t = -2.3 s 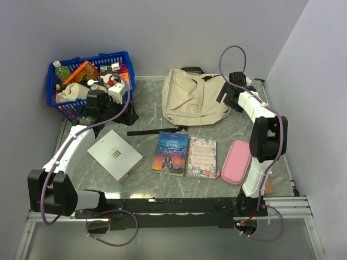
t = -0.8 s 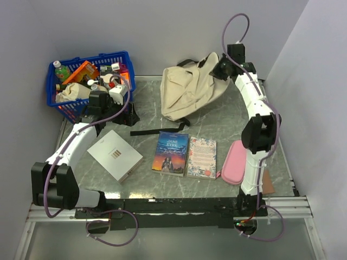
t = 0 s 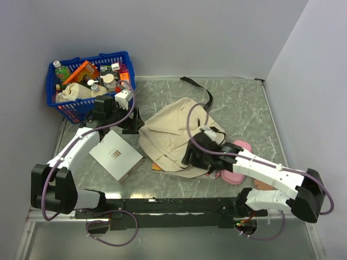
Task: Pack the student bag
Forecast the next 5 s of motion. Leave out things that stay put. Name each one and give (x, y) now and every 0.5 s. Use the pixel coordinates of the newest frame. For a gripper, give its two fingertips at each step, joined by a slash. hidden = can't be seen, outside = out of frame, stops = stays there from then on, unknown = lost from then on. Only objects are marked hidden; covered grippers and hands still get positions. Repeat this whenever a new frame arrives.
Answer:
beige backpack: (181, 139) (181, 139) (181, 139) (180, 139) (179, 140) (177, 141) (174, 142) (173, 142) (173, 139) (172, 144) (170, 148)
floral cover book: (202, 158) (202, 158) (202, 158) (202, 158) (201, 158) (199, 160) (196, 162) stops
robot's left gripper: (129, 118)/(144, 124) (138, 121)/(151, 128) (158, 113)/(169, 122) (172, 110)/(177, 124) (172, 119)/(175, 135) (173, 126)/(177, 142) (173, 125)/(177, 141) (174, 136)/(175, 140) (177, 127)/(177, 127) (174, 144)/(175, 149) (180, 127)/(184, 142)
robot's right gripper: (183, 161)/(194, 164) (199, 133)/(212, 135) (212, 129)/(223, 132) (211, 134)/(220, 138) (207, 131)/(213, 134) (200, 147)/(200, 147) (206, 135)/(215, 140) (207, 133)/(215, 137) (207, 134)/(215, 138) (208, 135)/(216, 140) (208, 145)/(217, 149)

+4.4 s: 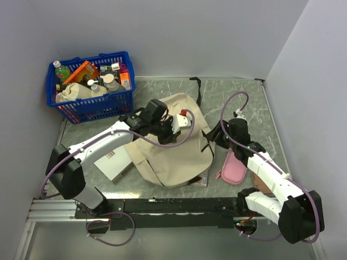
beige backpack: (172, 143) (171, 147) (169, 152) stops
robot's left gripper: (176, 138)/(176, 141) (176, 141)/(180, 155) (182, 116)/(183, 132) (186, 126)/(185, 141) (189, 131)/(183, 145) (192, 135)/(186, 144) (191, 134)/(186, 142) (189, 137)/(189, 138) (188, 138)/(188, 138) (175, 134)/(175, 135) (189, 126)/(183, 136)
robot's right gripper: (207, 135)/(216, 139) (208, 144)/(217, 148) (204, 140)/(212, 144) (202, 144)/(207, 147) (204, 145)/(206, 146) stops

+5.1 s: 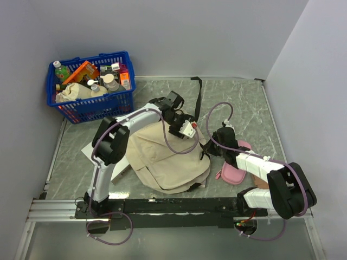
robot's left gripper: (190, 126)/(184, 136) (191, 135)/(186, 140) (189, 139)/(187, 141) (187, 141)/(187, 141) (176, 140)/(176, 140) (159, 145)/(159, 145) (147, 151)/(147, 151) (150, 146)/(150, 146) (150, 147)/(150, 147) (152, 147)/(152, 147) (153, 147)/(153, 147)
robot's right gripper: (204, 147)/(204, 148) (204, 148)/(204, 148) (204, 149)/(205, 149) (205, 149)/(205, 150) (205, 149)/(205, 149) (209, 147)/(209, 147) (209, 143)/(216, 146) (206, 132)/(218, 137) (245, 156)/(258, 171) (256, 168)/(266, 183) (259, 170)/(268, 183)

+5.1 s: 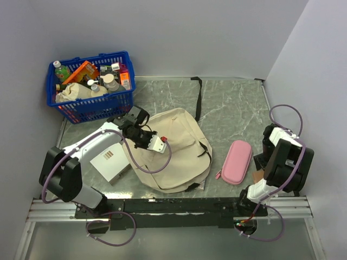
brown leather wallet: (264, 182) (263, 181) (256, 168) (234, 147) (205, 144) (197, 149) (198, 152) (199, 152) (199, 151) (199, 152) (194, 150)
pink pencil case: (236, 162) (236, 162) (234, 161) (229, 159) stops
robot's left gripper: (154, 147)/(154, 147) (155, 147)/(155, 147) (155, 147)/(155, 147) (155, 146)/(155, 146) (153, 141)/(152, 148) (161, 119)/(163, 127) (166, 141)/(166, 149) (170, 144)/(170, 155) (171, 150)/(171, 150) (168, 139)/(168, 139) (165, 138)/(165, 138)
robot's right gripper: (259, 171)/(267, 182) (263, 176)/(263, 177) (258, 166)/(258, 166) (235, 136)/(235, 136) (205, 125)/(205, 125) (202, 151)/(202, 151) (202, 164)/(216, 171) (203, 158)/(215, 164) (203, 155)/(215, 161) (200, 152)/(212, 158) (196, 149)/(205, 154)

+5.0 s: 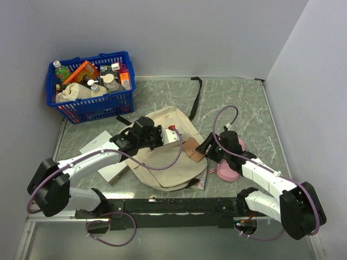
brown leather wallet: (194, 149) (194, 150) (192, 148) (193, 145) (191, 139) (184, 143) (179, 152) (177, 152) (178, 148) (177, 144) (173, 139)
robot's right gripper: (196, 149)/(205, 154) (196, 149)/(207, 156) (194, 148)/(202, 154) (201, 145)/(201, 145) (200, 137)/(200, 137) (190, 142)/(190, 142) (188, 152)/(188, 152) (186, 151)/(186, 151) (186, 144)/(186, 144) (185, 141)/(185, 141) (183, 136)/(183, 136)

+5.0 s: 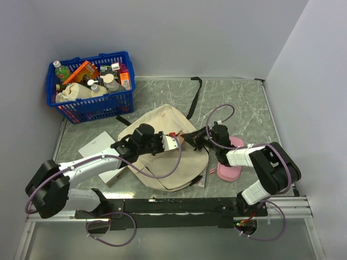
robot's left gripper: (168, 142)/(168, 142) (169, 138)/(169, 138) (169, 138)/(169, 138) (168, 139)/(168, 139) (167, 138)/(168, 141) (158, 116)/(162, 130) (152, 147)/(149, 156) (152, 140)/(151, 143) (125, 113)/(130, 118) (119, 121)/(126, 125) (121, 120)/(127, 124)
robot's right gripper: (182, 136)/(182, 136) (168, 132)/(172, 138) (176, 141)/(176, 141) (167, 134)/(167, 134) (166, 136)/(169, 138) (180, 147)/(187, 150) (175, 159)/(183, 160) (177, 157)/(184, 157) (154, 134)/(161, 127) (147, 159)/(148, 154) (149, 159)/(151, 153)

